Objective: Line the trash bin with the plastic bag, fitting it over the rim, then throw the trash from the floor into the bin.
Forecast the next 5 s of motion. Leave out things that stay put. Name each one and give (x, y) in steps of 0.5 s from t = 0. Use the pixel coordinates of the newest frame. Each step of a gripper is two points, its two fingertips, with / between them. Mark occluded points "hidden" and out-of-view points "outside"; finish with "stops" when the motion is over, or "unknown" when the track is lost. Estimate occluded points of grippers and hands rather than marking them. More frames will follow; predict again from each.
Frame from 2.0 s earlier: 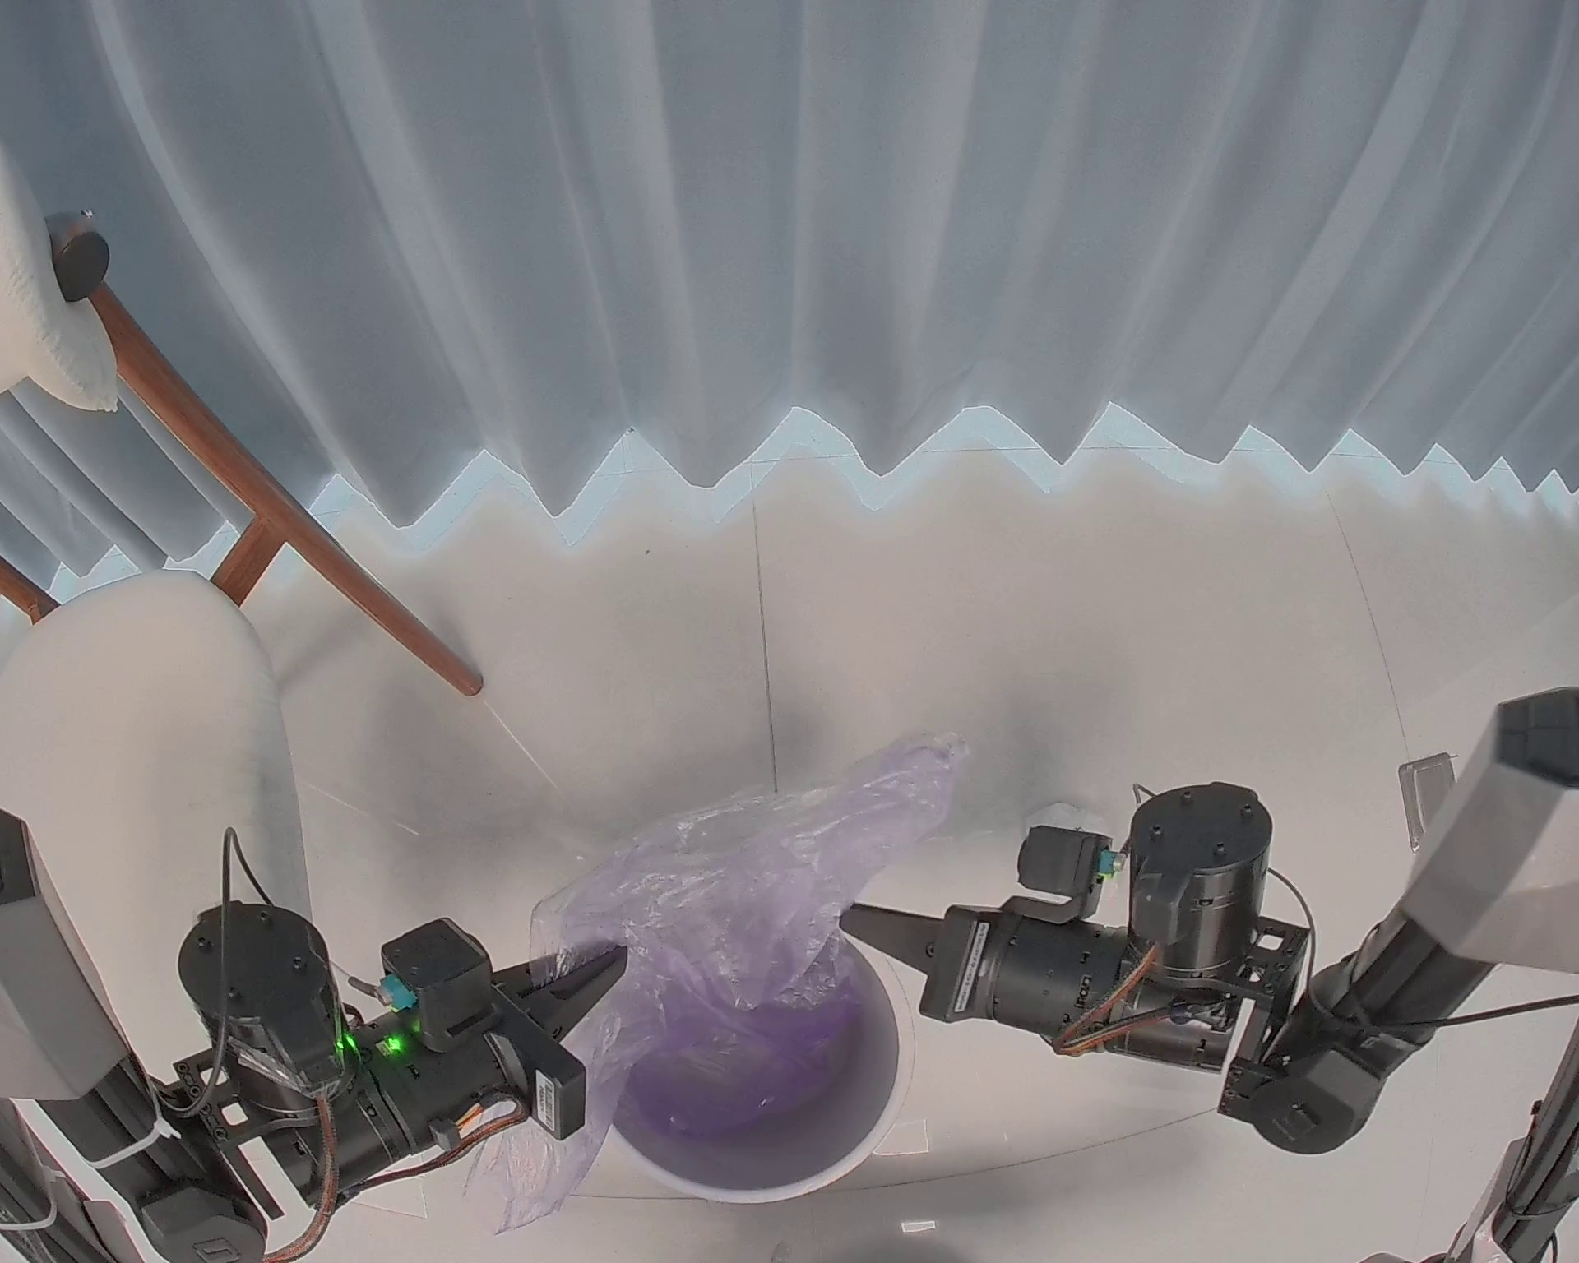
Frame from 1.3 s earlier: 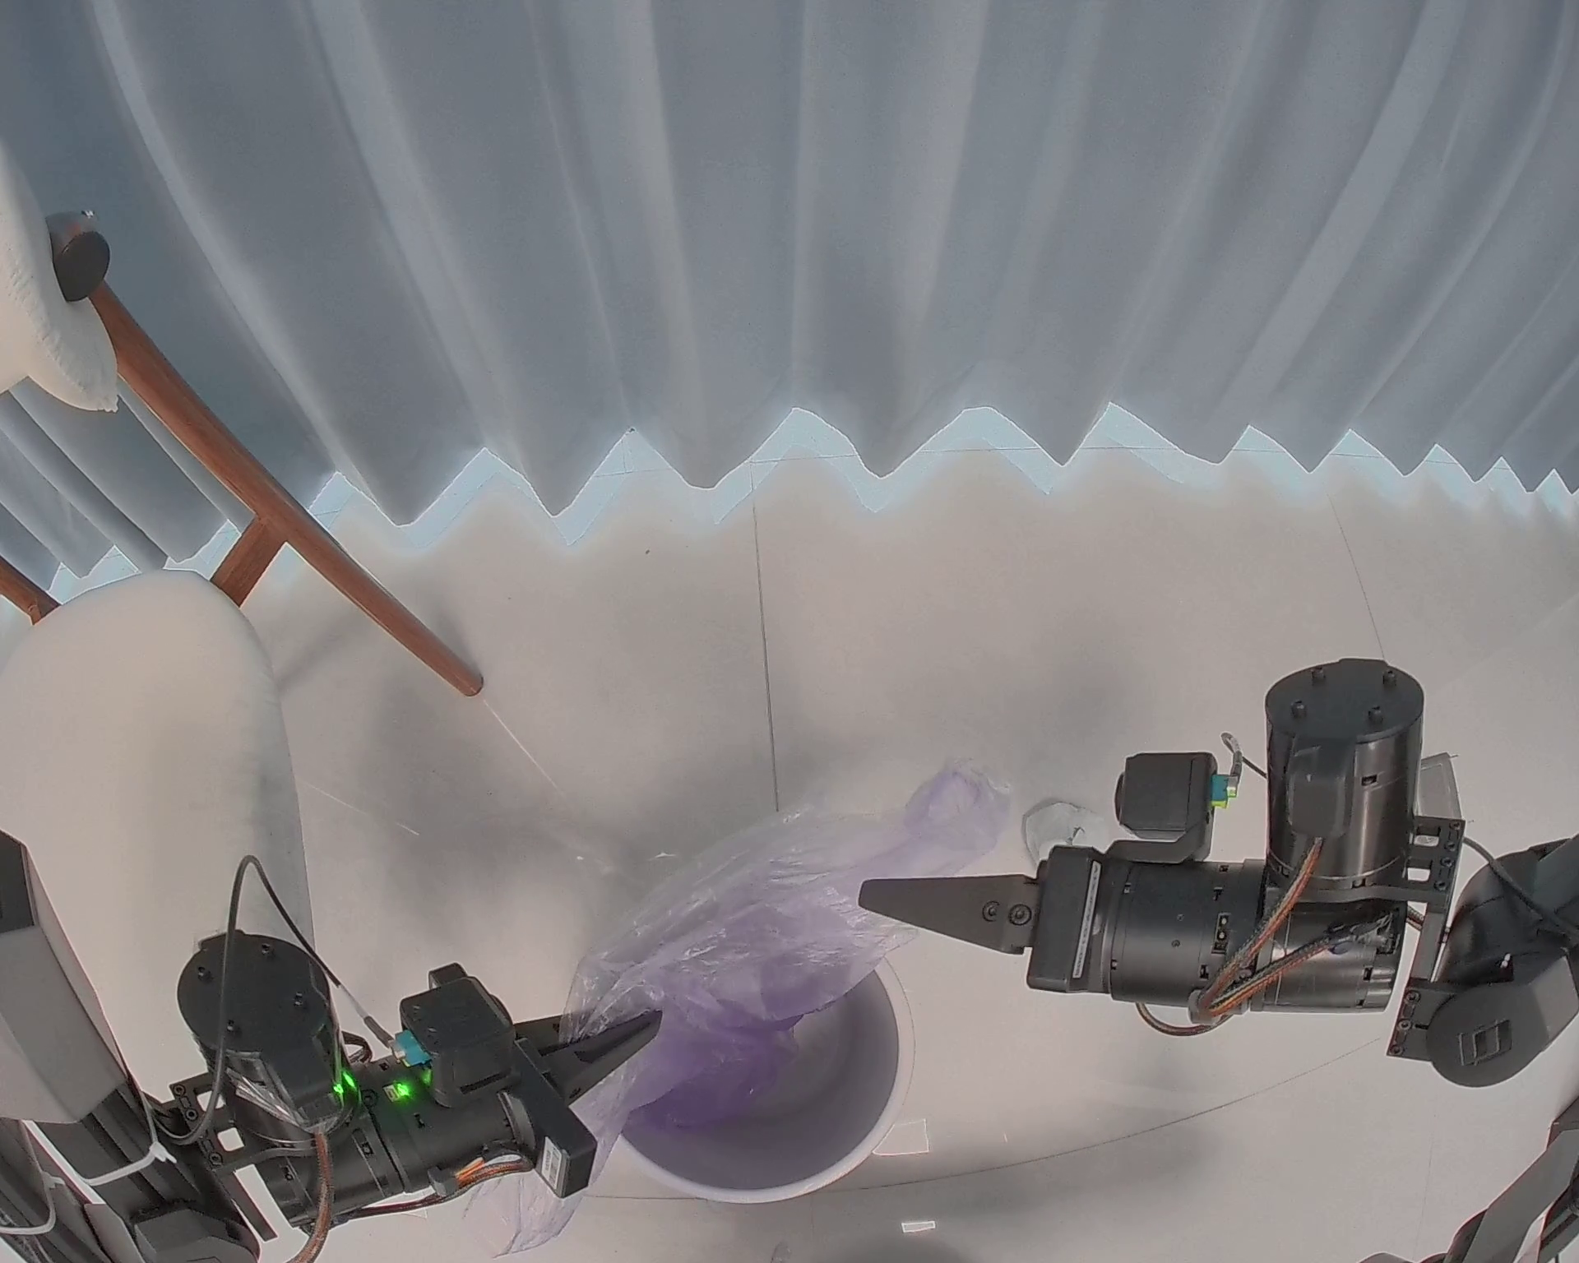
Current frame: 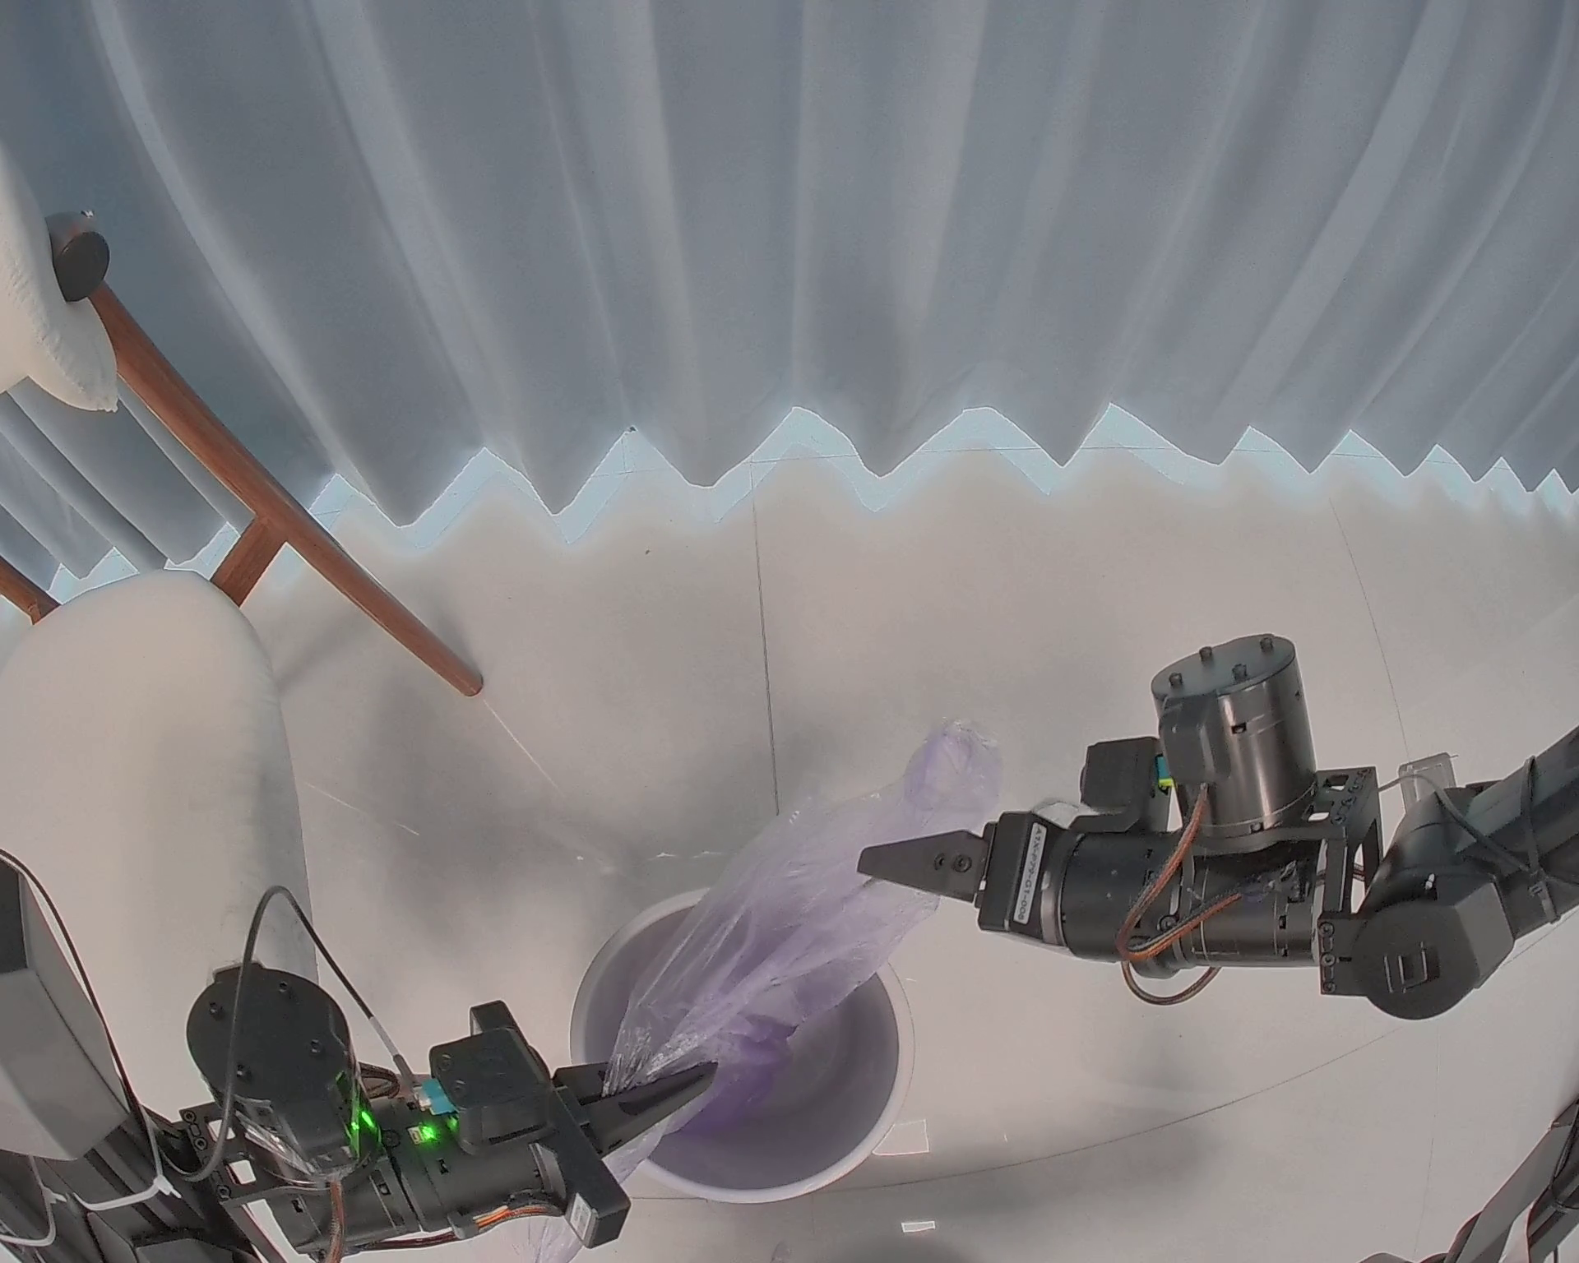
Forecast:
purple plastic bag: (775, 962) (745, 963) (739, 958) (740, 956) (744, 961) (757, 976) (773, 997) (789, 1019) (815, 1026) (841, 1033) (855, 1032)
robot's left gripper: (704, 1063)/(710, 1071) (652, 1008)/(658, 1016) (654, 1007)/(660, 1015) (654, 1007)/(660, 1015) (654, 1008)/(661, 1016) (675, 1032)/(682, 1040) (616, 964)/(746, 1099) (531, 976)/(663, 1081) (567, 1049)/(686, 1174) (542, 1110)/(654, 1223) (541, 1127)/(639, 1256)
robot's right gripper: (867, 876)/(980, 913) (860, 934)/(977, 961) (874, 897)/(987, 931) (881, 870)/(989, 909) (927, 890)/(935, 893) (915, 883)/(921, 884) (932, 893)/(938, 893) (946, 892)/(952, 892) (948, 892)/(955, 893) (959, 875)/(966, 875) (974, 847)/(980, 848)

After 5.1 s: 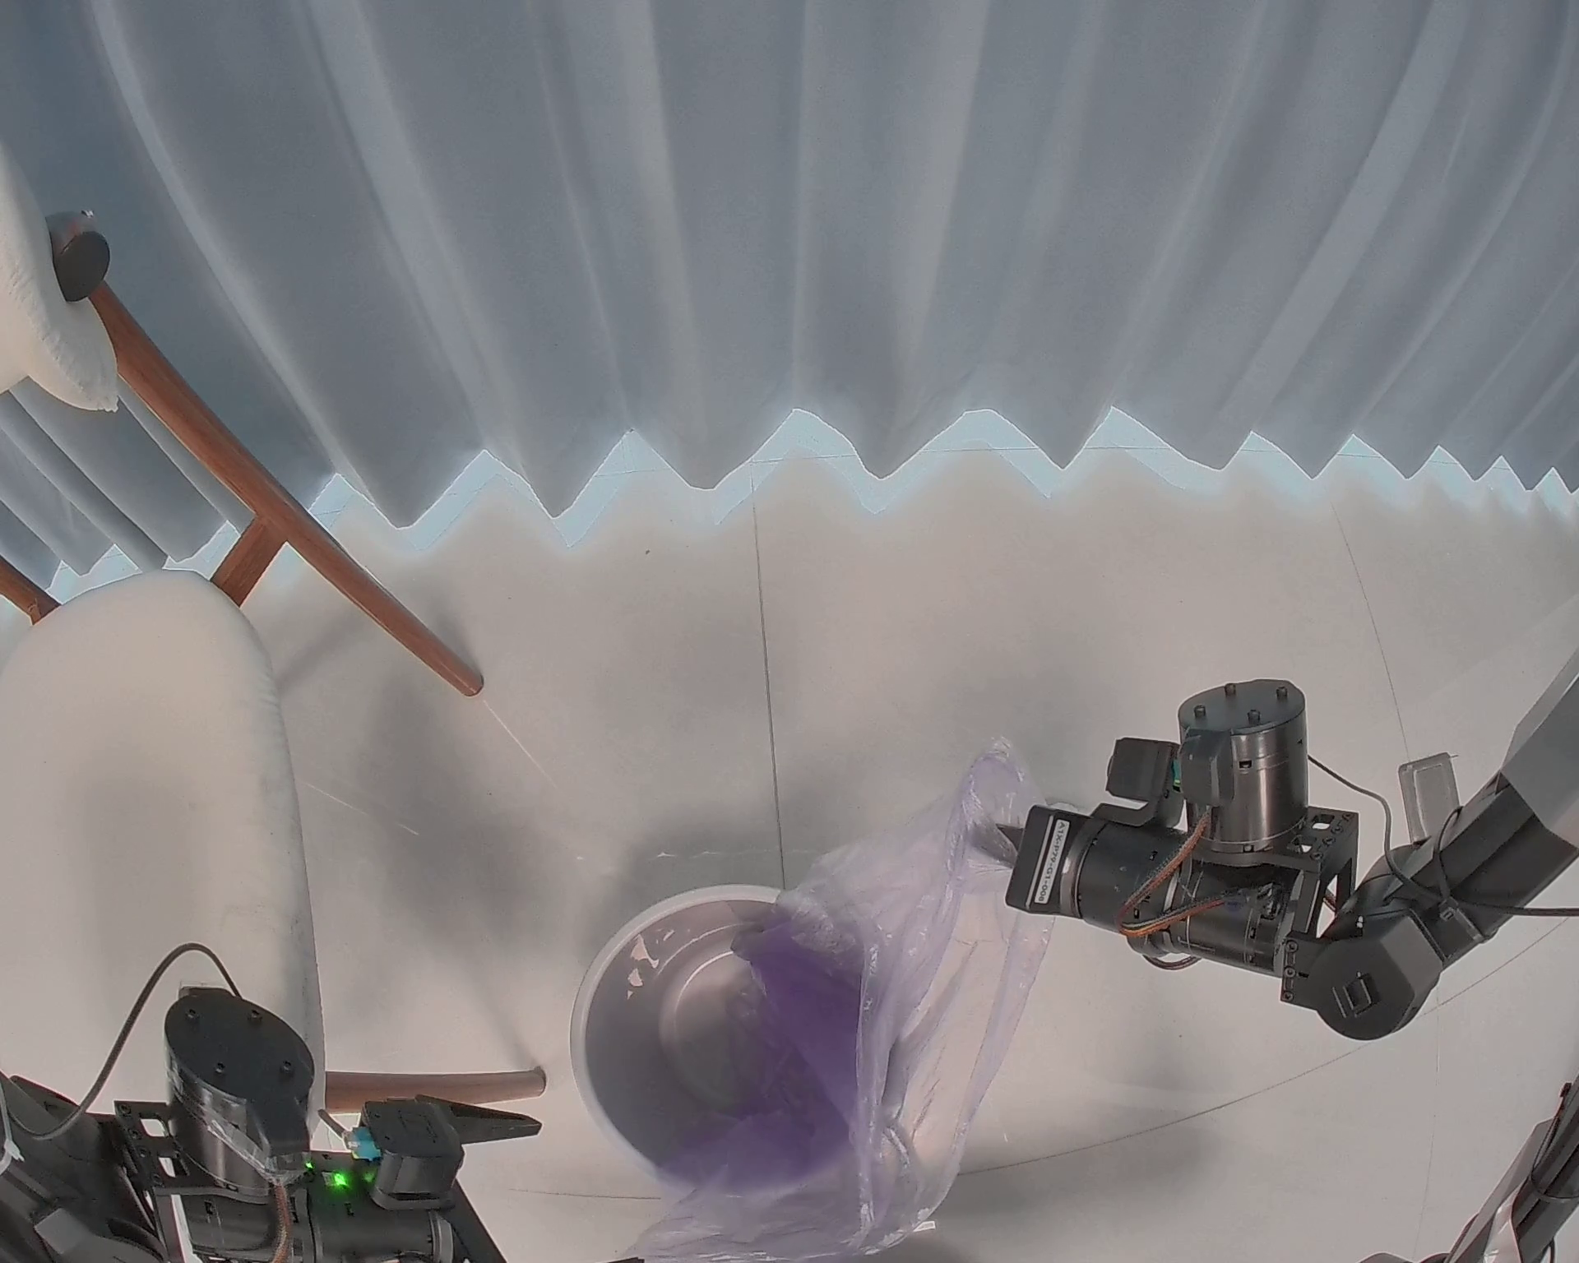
purple plastic bag: (856, 1031) (860, 1035) (859, 1021) (857, 1011) (855, 1011) (854, 1011) (854, 1011) (850, 1007) (823, 976) (796, 945) (770, 916)
robot's left gripper: (541, 1131)/outside (560, 1159)/outside (610, 1145)/outside (636, 1145)/outside (663, 1169)/outside (669, 1139)/(752, 1259) (642, 1115)/(732, 1230) (704, 1168)/(742, 1221) (686, 1123)/(691, 1129) (592, 1001)/(599, 1005) (533, 899)/(540, 901)
robot's right gripper: (974, 844)/(979, 846) (971, 844)/(977, 845) (962, 813)/(968, 815) (955, 800)/(960, 802) (954, 805)/(960, 807) (953, 806)/(959, 808) (953, 808)/(959, 810) (955, 808)/(960, 811) (952, 795)/(957, 797) (951, 782)/(957, 783) (946, 736)/(951, 737)

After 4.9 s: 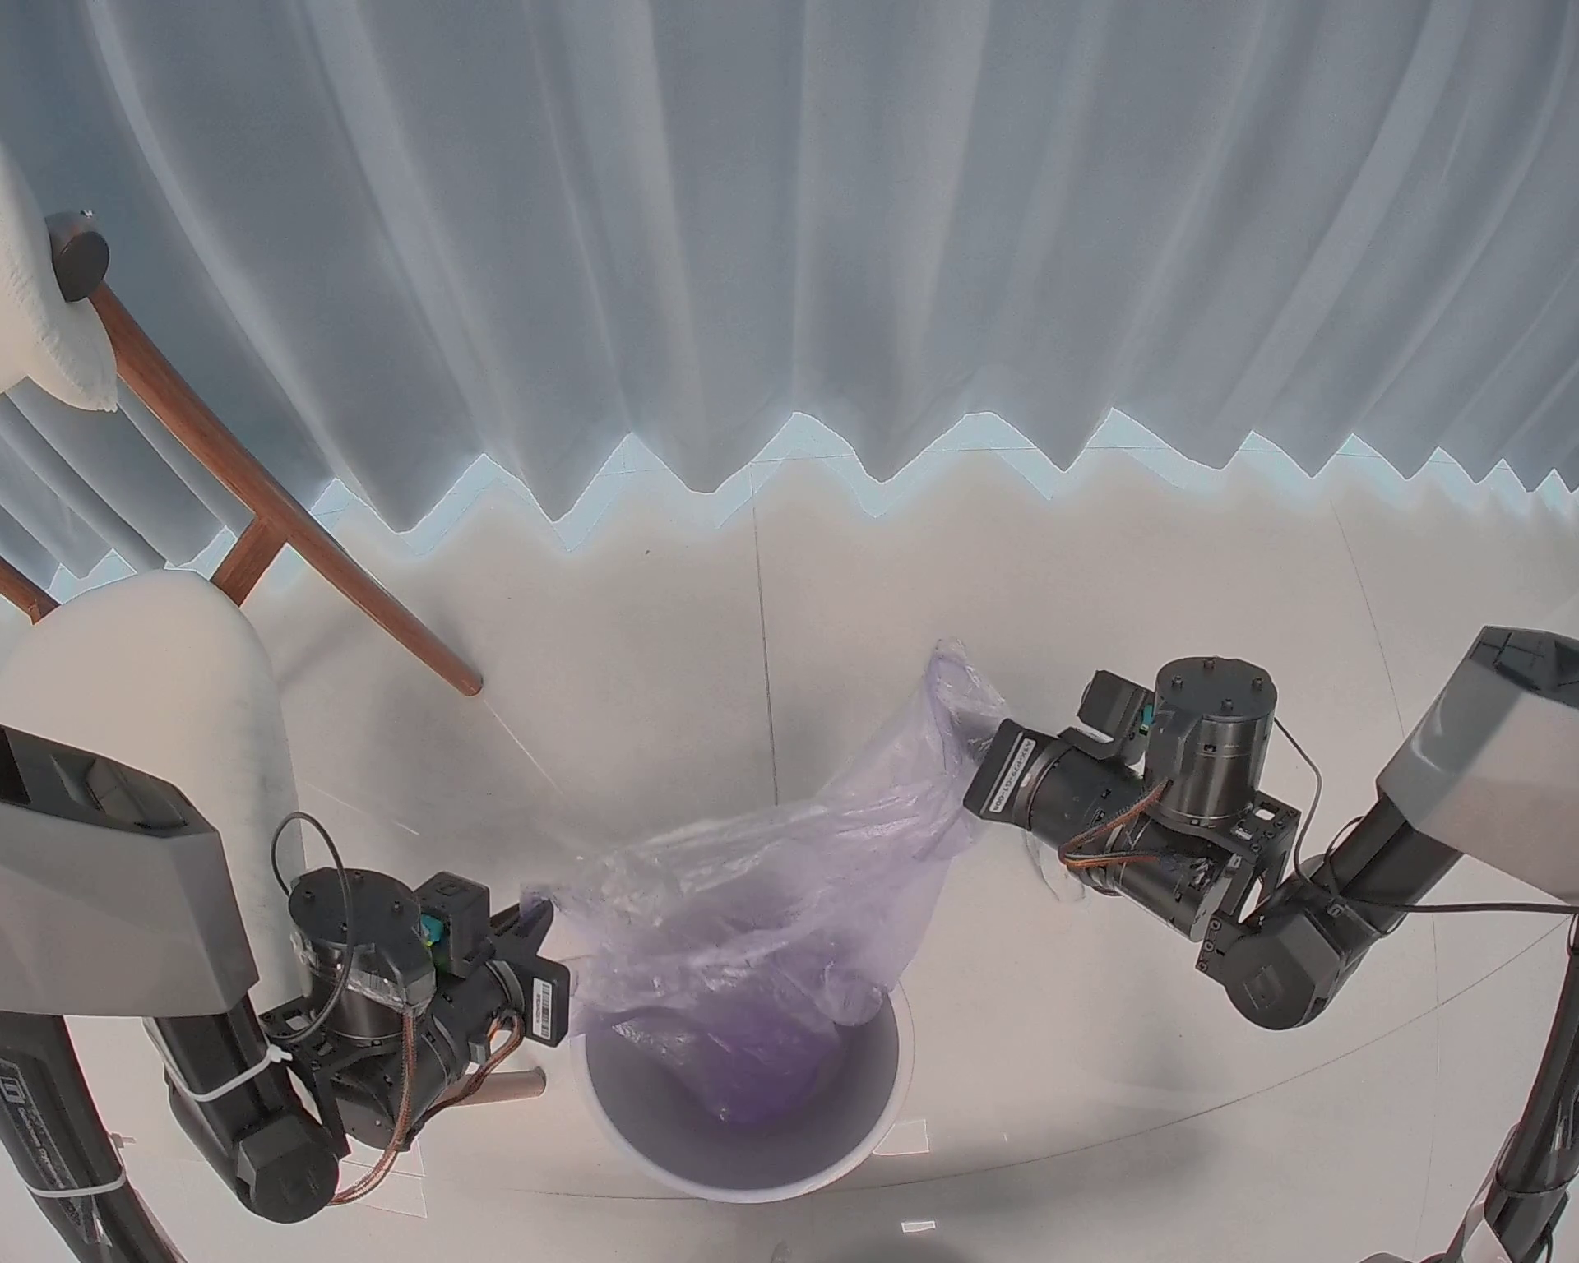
purple plastic bag: (772, 918) (758, 905) (748, 900) (744, 907) (740, 913) (744, 931) (745, 947) (744, 900) (742, 837) (740, 775) (740, 775)
round white trash bin: (740, 1041) (740, 1041) (740, 1041) (740, 1041) (740, 1041) (740, 1041) (740, 1039) (739, 989) (737, 926) (735, 863) (735, 863)
robot's left gripper: (540, 910)/(547, 912) (535, 867)/(542, 869) (525, 844)/(533, 845) (518, 900)/(525, 901) (457, 884)/(589, 907) (422, 836)/(569, 859) (462, 681)/(620, 726) (509, 762)/(656, 807) (574, 640)/(680, 578) (618, 778)/(708, 690) (623, 817)/(690, 710)
robot's right gripper: (945, 731)/(951, 733) (939, 761)/(945, 761) (930, 761)/(935, 762) (929, 797)/(934, 797) (891, 773)/(984, 792) (919, 783)/(1015, 804) (924, 747)/(1018, 776) (920, 747)/(1015, 776) (913, 751)/(1009, 778) (911, 754)/(1008, 781) (906, 769)/(1003, 793)

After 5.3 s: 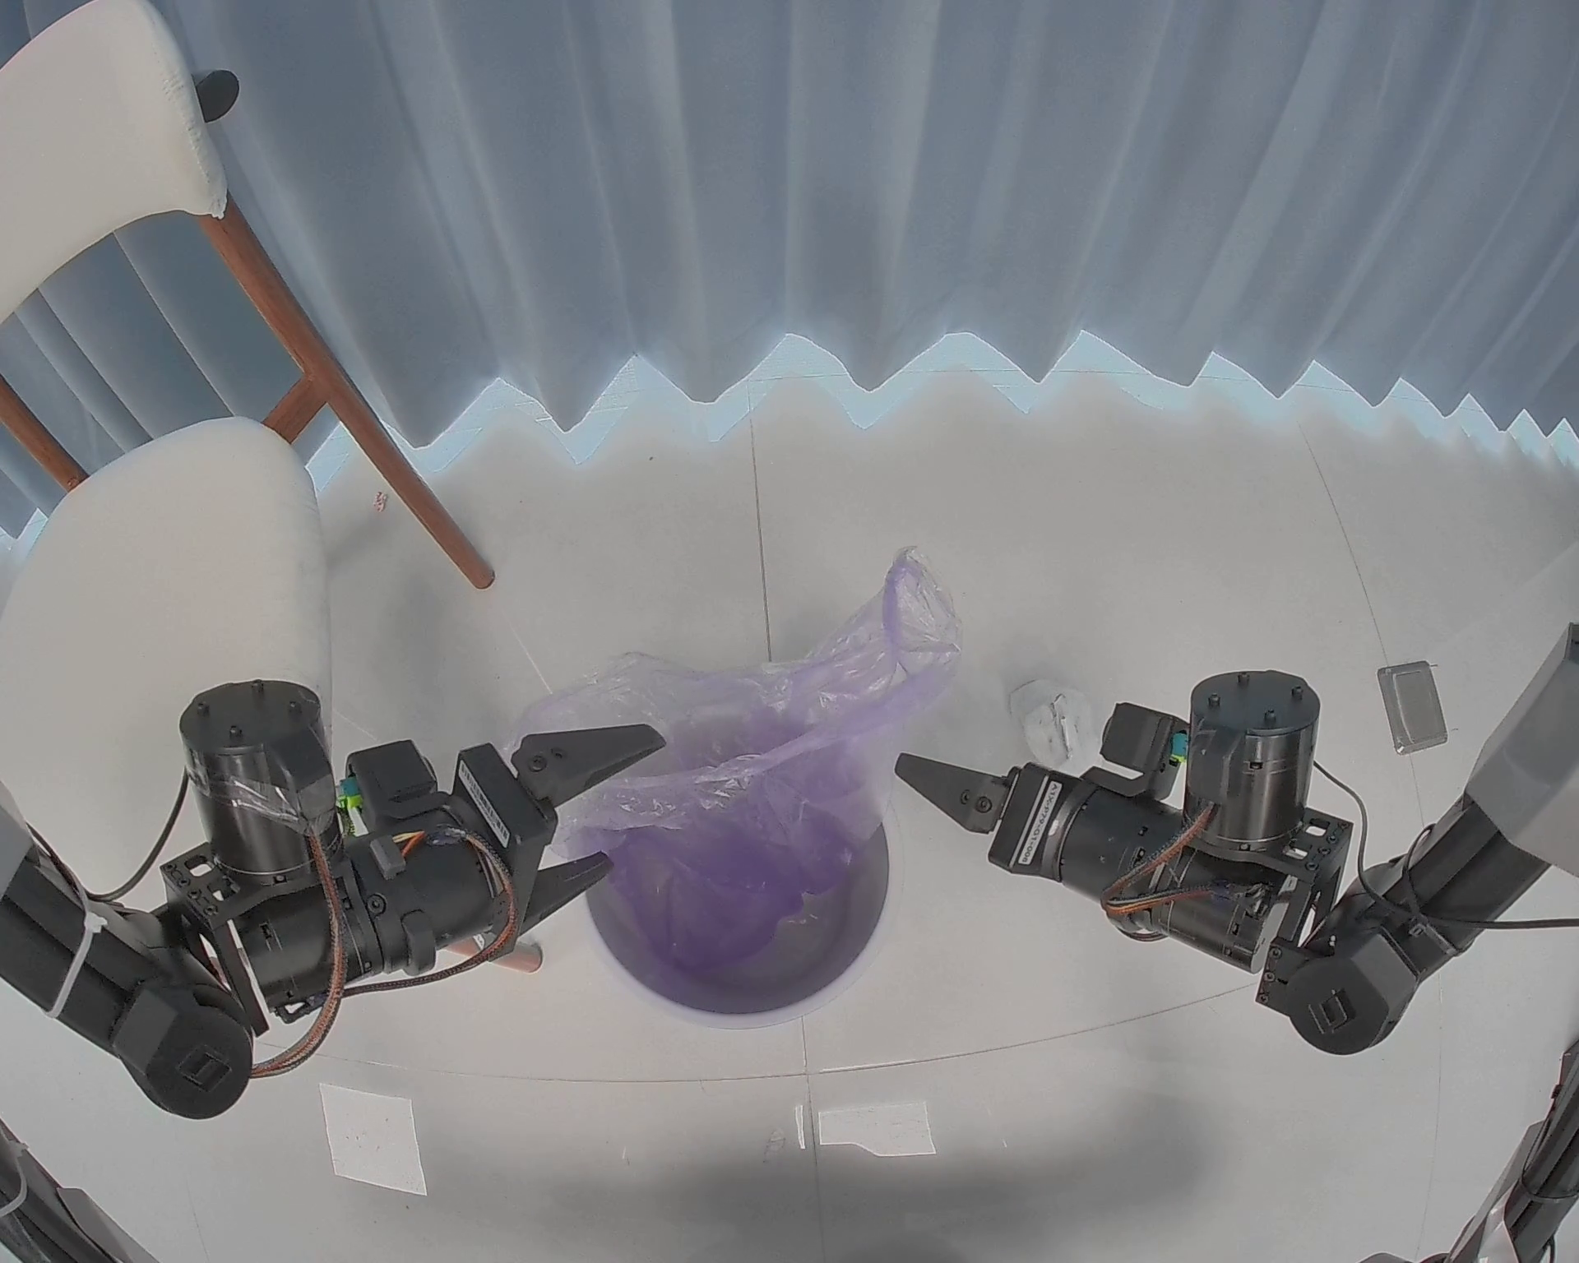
robot's left gripper: (609, 858)/(657, 743) (604, 871)/(652, 763) (637, 843)/(642, 832) (623, 804)/(625, 799) (585, 795)/(608, 688) (604, 830)/(632, 716) (611, 831)/(638, 710) (610, 841)/(631, 723) (620, 827)/(629, 779) (640, 835)/(642, 830) (669, 899)/(671, 894)
robot's right gripper: (903, 775)/(1001, 798) (896, 789)/(994, 810) (861, 794)/(961, 814) (804, 822)/(903, 853) (806, 822)/(905, 853) (813, 816)/(911, 848) (812, 807)/(909, 838) (815, 812)/(911, 842) (814, 804)/(910, 837) (782, 760)/(869, 819) (799, 742)/(878, 809)

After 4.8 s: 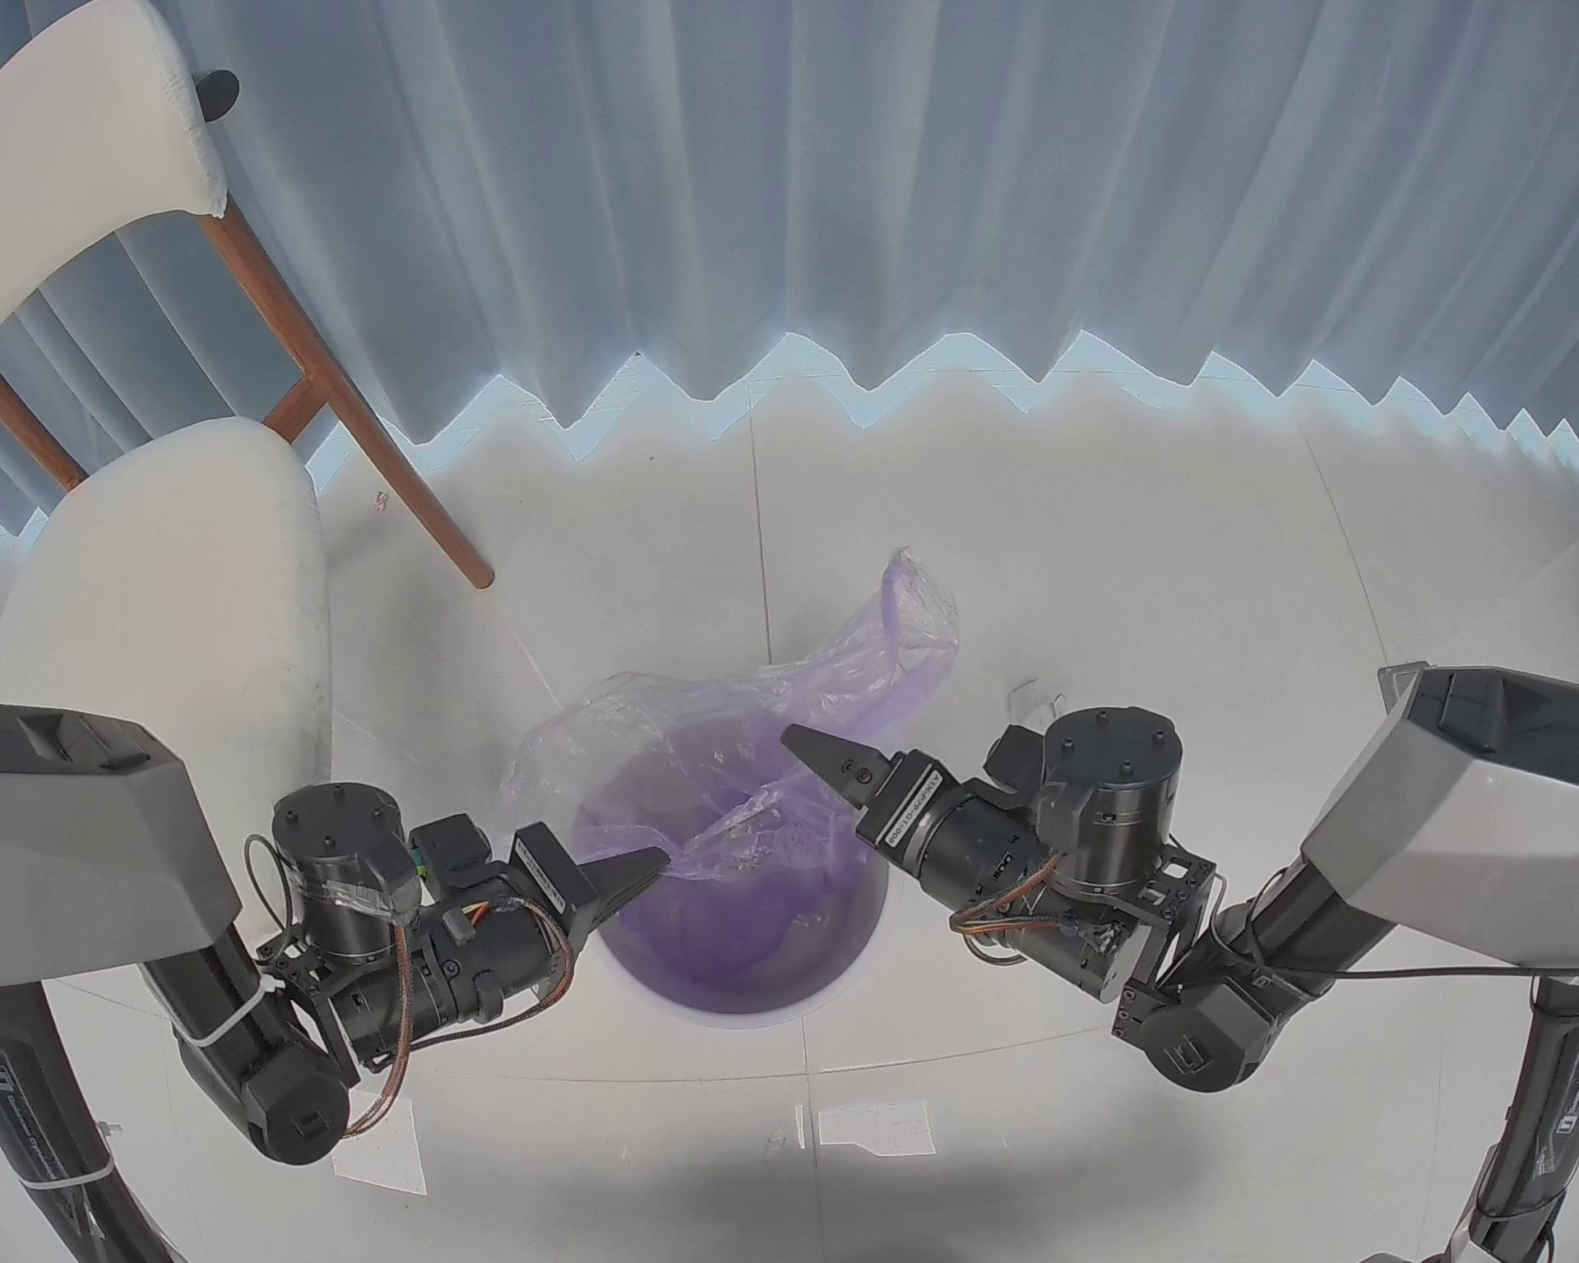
purple plastic bag: (735, 784) (735, 794) (746, 804) (757, 814) (767, 819) (776, 824) (782, 826) (780, 832) (772, 850) (766, 861) (766, 861)
robot's left gripper: (661, 865)/(663, 861) (676, 913)/(678, 909) (692, 936)/(695, 932) (703, 1029)/(707, 1027) (720, 1072)/(724, 1071) (684, 982)/(707, 962) (672, 980)/(736, 909) (699, 961)/(702, 958) (702, 1018)/(706, 1015) (689, 1058)/(693, 1055) (672, 1059)/(677, 1057)
robot's right gripper: (789, 745)/(870, 812) (817, 757)/(870, 802) (869, 796)/(874, 799) (917, 847)/(923, 849) (905, 920)/(911, 921) (907, 927)/(912, 928) (902, 929)/(907, 930) (900, 931)/(906, 932) (904, 945)/(909, 946) (904, 962)/(910, 962) (919, 934)/(924, 935)

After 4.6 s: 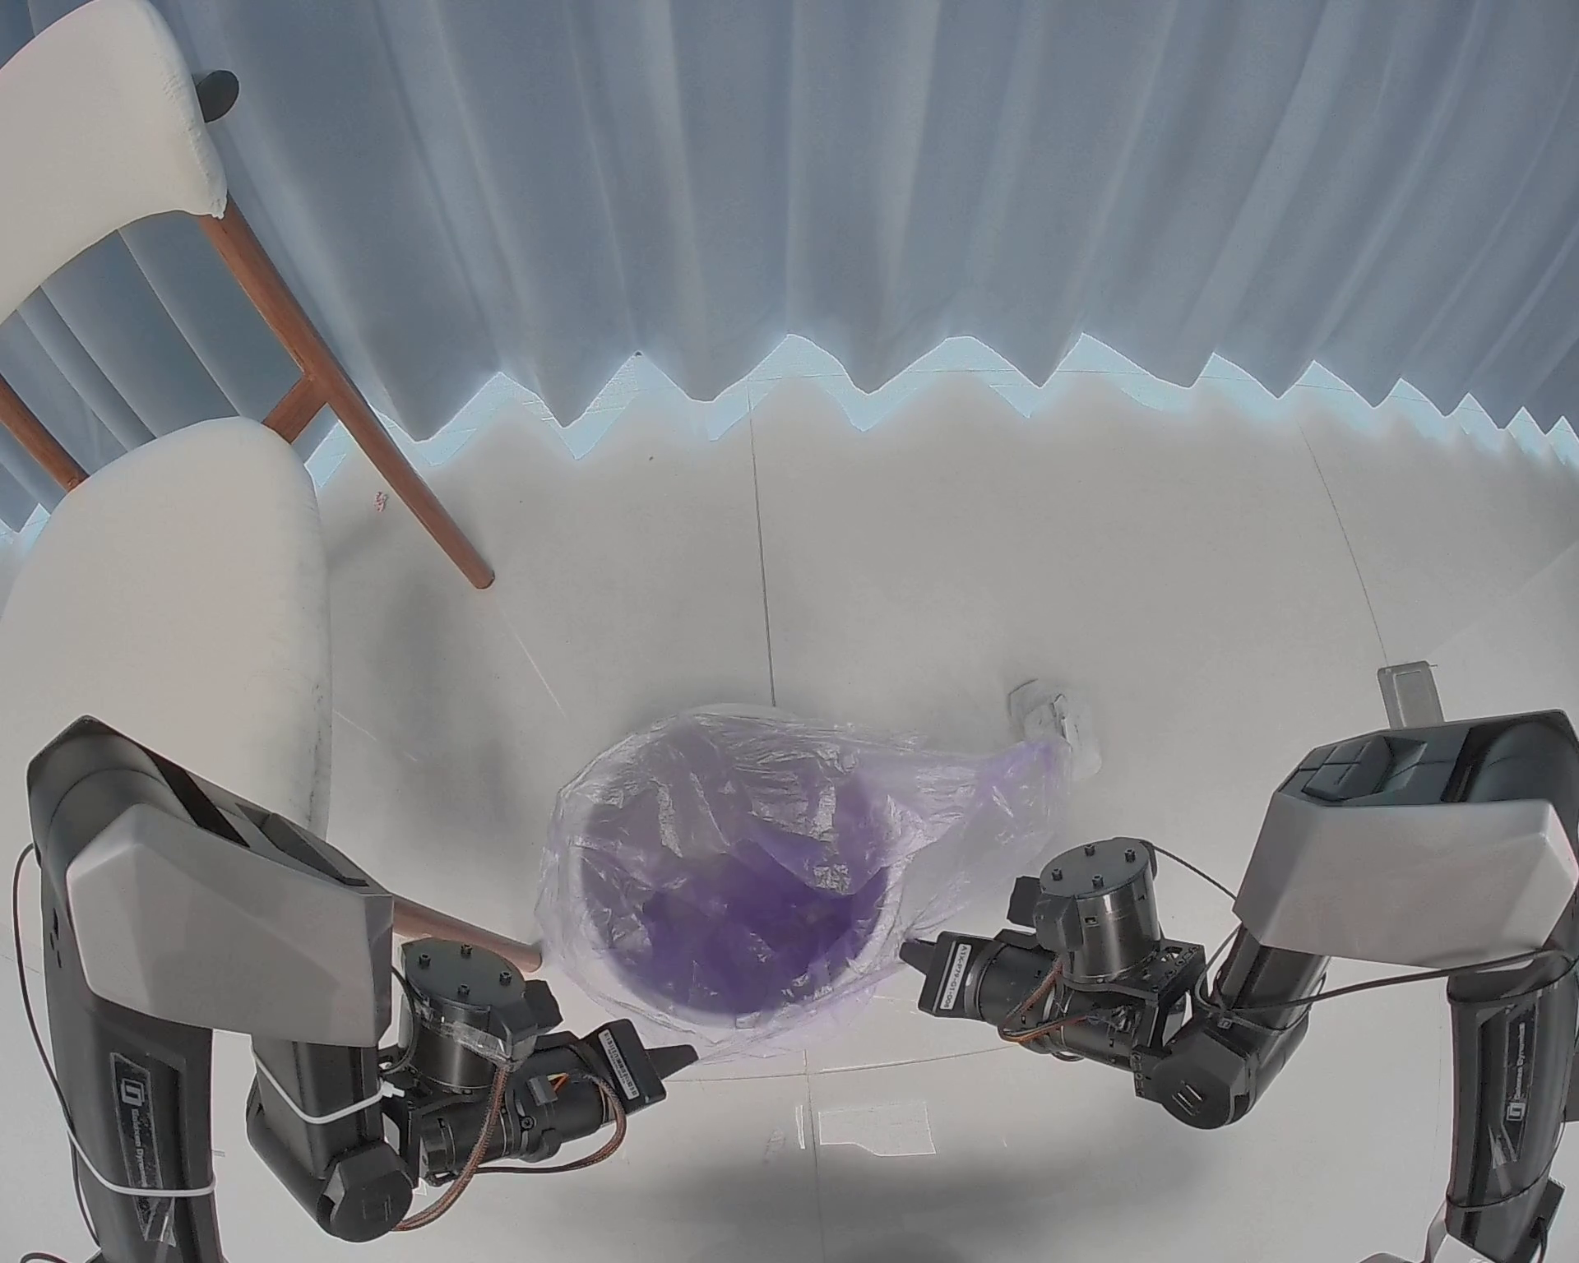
robot's left gripper: (688, 1058)/(692, 1056) (672, 1061)/(676, 1059) (667, 1090)/(672, 1088) (629, 1097)/(725, 1072) (625, 1023)/(710, 977) (659, 998)/(690, 978) (651, 1050)/(656, 1049) (635, 1063)/(640, 1062) (615, 1048)/(621, 1047) (609, 1040)/(617, 1038) (563, 1072)/(669, 1050)
robot's right gripper: (906, 956)/(912, 957) (918, 934)/(923, 934) (904, 947)/(909, 948) (904, 952)/(909, 953) (903, 954)/(908, 955) (902, 953)/(908, 954) (901, 957)/(906, 958) (893, 950)/(898, 950) (893, 923)/(898, 924) (894, 932)/(902, 933) (856, 938)/(946, 951)

